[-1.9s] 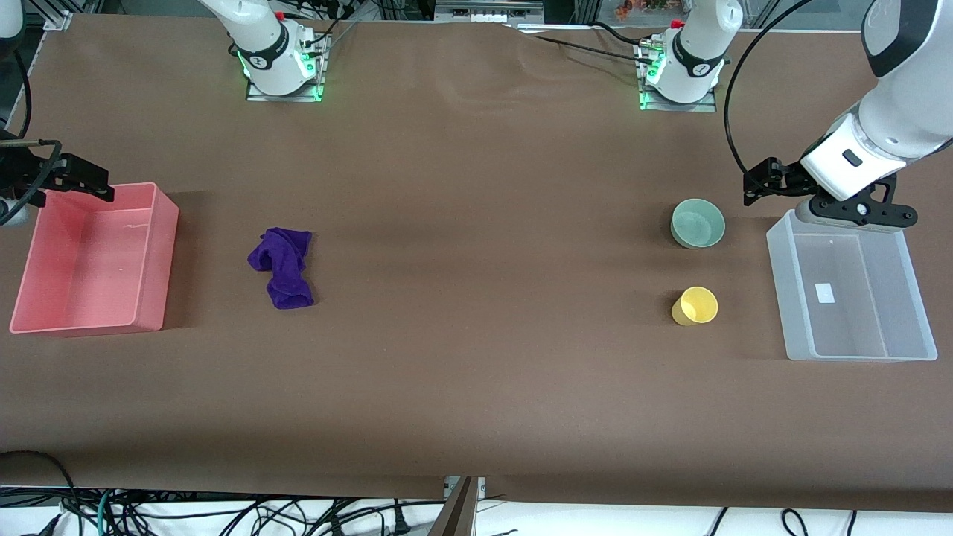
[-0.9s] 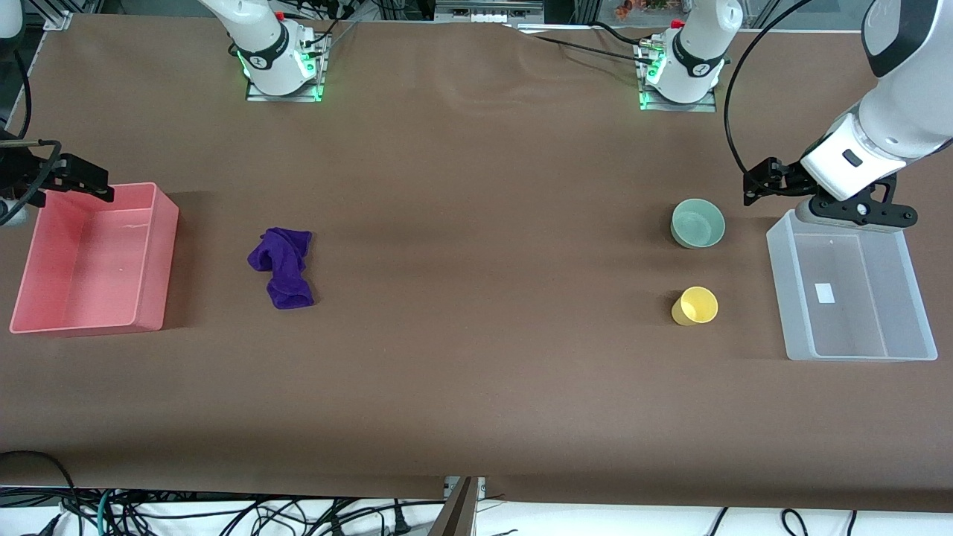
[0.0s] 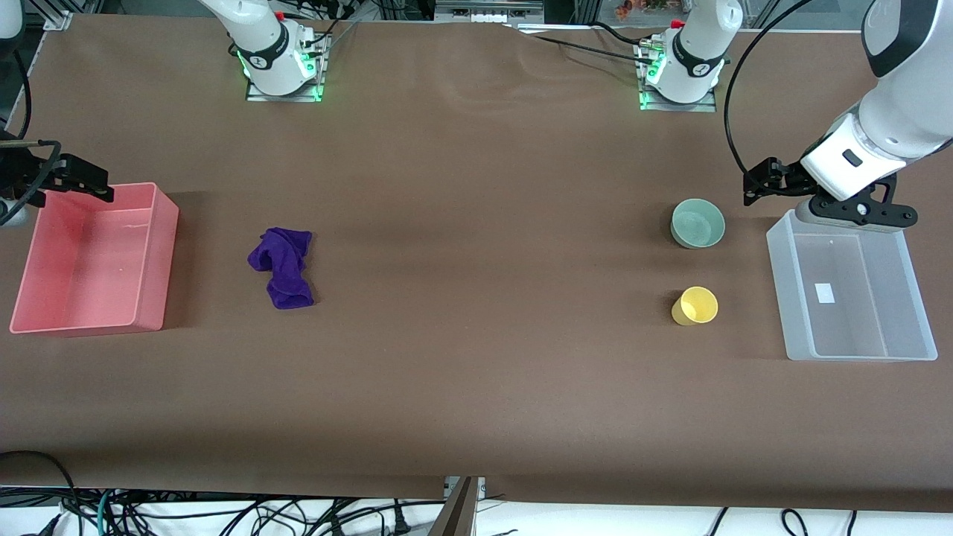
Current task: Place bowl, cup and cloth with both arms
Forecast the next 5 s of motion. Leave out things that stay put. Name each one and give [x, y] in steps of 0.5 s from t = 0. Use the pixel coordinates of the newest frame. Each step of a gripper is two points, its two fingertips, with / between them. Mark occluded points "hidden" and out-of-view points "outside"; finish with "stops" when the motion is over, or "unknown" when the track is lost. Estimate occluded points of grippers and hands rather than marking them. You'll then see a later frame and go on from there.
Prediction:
purple cloth: [283, 266] [283, 266] [283, 266] [283, 266] [283, 266] [283, 266] [284, 266] [285, 266] [243, 261] [181, 253] [119, 246]
green bowl: [697, 223] [697, 223] [697, 223] [697, 223] [697, 223] [697, 223] [693, 220] [703, 223] [738, 235] [781, 249] [824, 264]
robot's left gripper: [748, 200]/[803, 207] [748, 200]/[803, 207] [744, 197]/[798, 205] [730, 200]/[779, 208] [700, 216]/[742, 225] [699, 224]/[732, 244] [705, 231]/[714, 238] [717, 242]/[718, 243] [775, 240]/[776, 241] [857, 245]/[858, 246] [858, 284]/[859, 285]
robot's right gripper: [46, 201]/[109, 196] [60, 213]/[121, 208] [98, 244]/[153, 238] [185, 255]/[231, 250] [224, 252]/[264, 247] [240, 256]/[279, 251] [254, 263]/[292, 258] [266, 266]/[298, 262] [279, 268]/[283, 268] [241, 255]/[245, 255] [112, 241]/[116, 240]

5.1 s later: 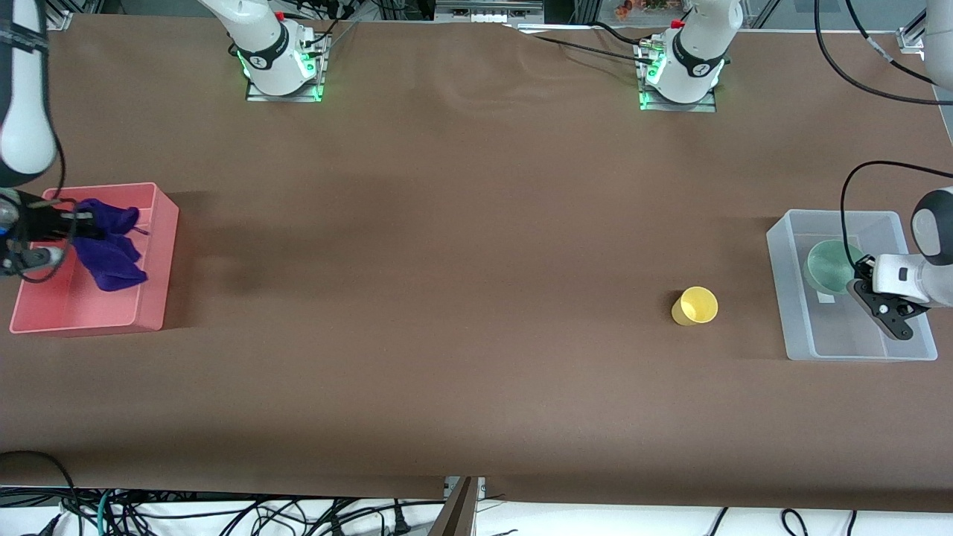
purple cloth: [107, 244] [81, 235] [100, 241] [118, 241] [123, 240] stops
yellow cup: [694, 307] [694, 307] [694, 307] [694, 307] [694, 307] [694, 307] [694, 307] [694, 307] [698, 305] [705, 301] [749, 278]
robot's left gripper: [856, 287]/[857, 288] [851, 295]/[852, 296] [851, 295]/[859, 303] [855, 281]/[888, 315] [775, 289]/[817, 317] [721, 297]/[760, 315] [709, 305]/[747, 321] [702, 311]/[734, 323] [710, 315]/[714, 317] [714, 307]/[716, 308] [759, 282]/[762, 283]
robot's right gripper: [96, 236]/[100, 235] [69, 228]/[73, 227] [95, 235]/[98, 235] [115, 237]/[118, 236] [125, 235]/[129, 235] [125, 238]/[137, 236] [95, 245]/[134, 238] [55, 255]/[101, 244] [91, 256]/[139, 247] [98, 228]/[150, 221] [80, 216]/[138, 206]

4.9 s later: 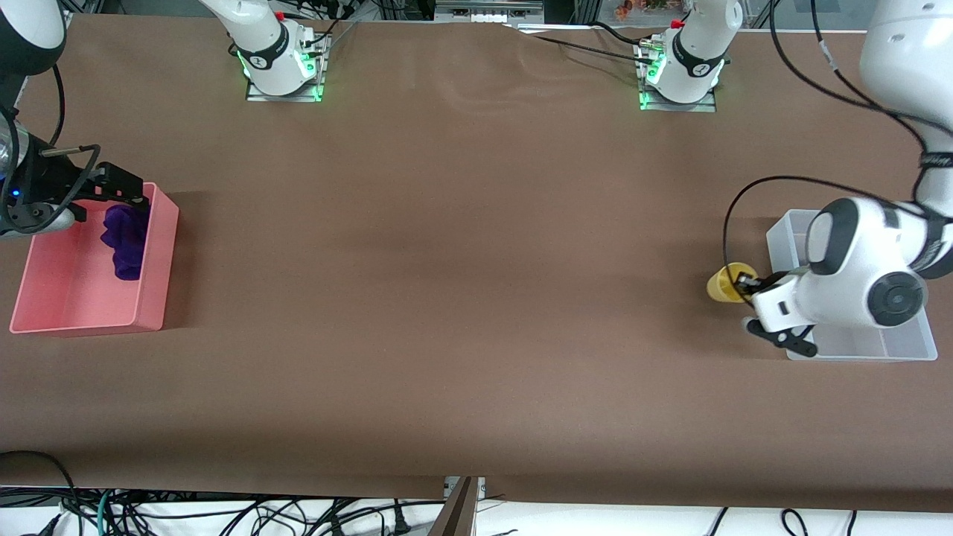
yellow cup: [731, 283] [806, 261] [833, 265] [835, 259] [831, 265] stops
robot's left gripper: [743, 289]/[746, 290] [820, 267]/[822, 268] [851, 274]/[853, 275] [842, 262]/[847, 266] [840, 263]/[869, 284] [853, 262]/[895, 292] [817, 236]/[865, 265] [772, 218]/[823, 242] [759, 215]/[811, 237] [763, 224]/[819, 235] [747, 208]/[803, 216]
robot's right gripper: [87, 216]/[144, 206] [51, 212]/[112, 205] [63, 206]/[122, 204] stops

